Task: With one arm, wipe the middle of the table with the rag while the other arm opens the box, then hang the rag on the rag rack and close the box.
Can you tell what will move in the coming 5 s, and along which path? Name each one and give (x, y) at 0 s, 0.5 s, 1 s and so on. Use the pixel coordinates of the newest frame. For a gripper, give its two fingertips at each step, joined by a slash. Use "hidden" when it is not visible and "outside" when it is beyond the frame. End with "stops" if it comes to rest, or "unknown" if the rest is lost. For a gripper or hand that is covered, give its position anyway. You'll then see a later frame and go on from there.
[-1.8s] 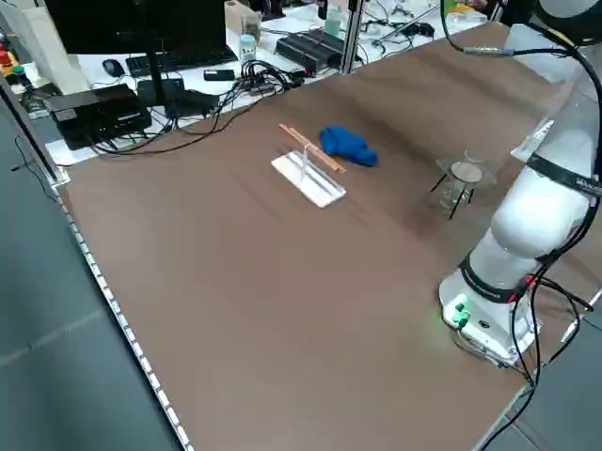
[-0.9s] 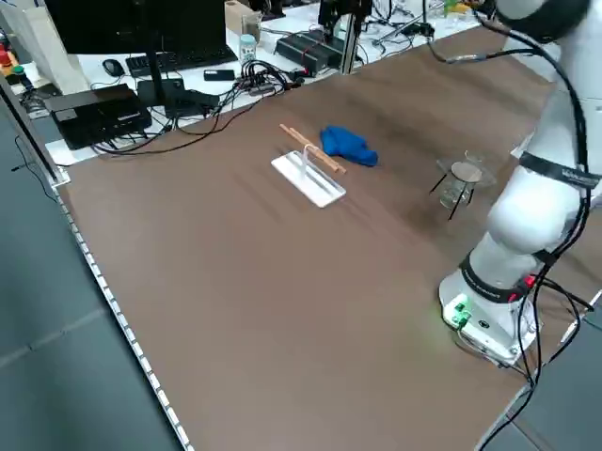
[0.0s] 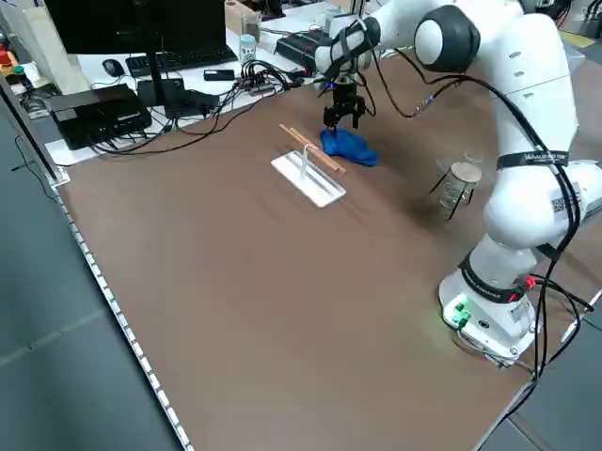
blue rag: (347, 146) (366, 138) (384, 130) (403, 122) (417, 119) (396, 126) (366, 136) (348, 132) (334, 125) (319, 118) (312, 122)
black two-finger gripper: (332, 133)/(356, 128) (355, 127)/(372, 123) (377, 120)/(388, 119) (400, 114)/(404, 115) (414, 107)/(419, 108) (386, 114)/(391, 115) (348, 125)/(354, 125) (330, 117)/(335, 117) (316, 105)/(322, 104) (303, 94)/(308, 92) (296, 97)/(301, 95)

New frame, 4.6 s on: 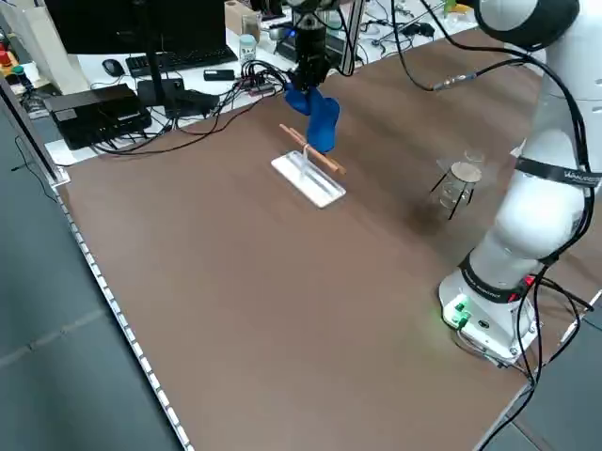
blue rag: (316, 116) (311, 124) (306, 131) (302, 137) (299, 142) (298, 145) stops
black two-finger gripper: (300, 91)/(306, 89) (295, 99)/(300, 97) (289, 106)/(295, 104) (286, 114)/(295, 111) (286, 120)/(302, 116) (289, 122)/(308, 118) (295, 121)/(314, 116) (302, 109)/(322, 104) (313, 81)/(335, 75) (319, 64)/(342, 58) outside

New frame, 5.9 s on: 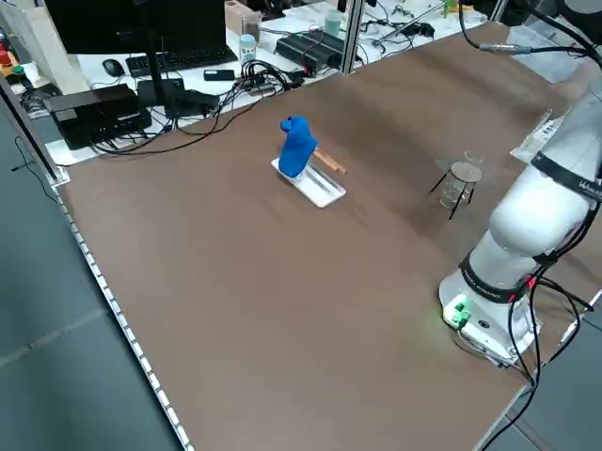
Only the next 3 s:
black two-finger gripper: (341, 12)/(373, 6) (339, 12)/(370, 6) (336, 12)/(367, 6) (334, 12)/(365, 6) (333, 11)/(364, 5) stops

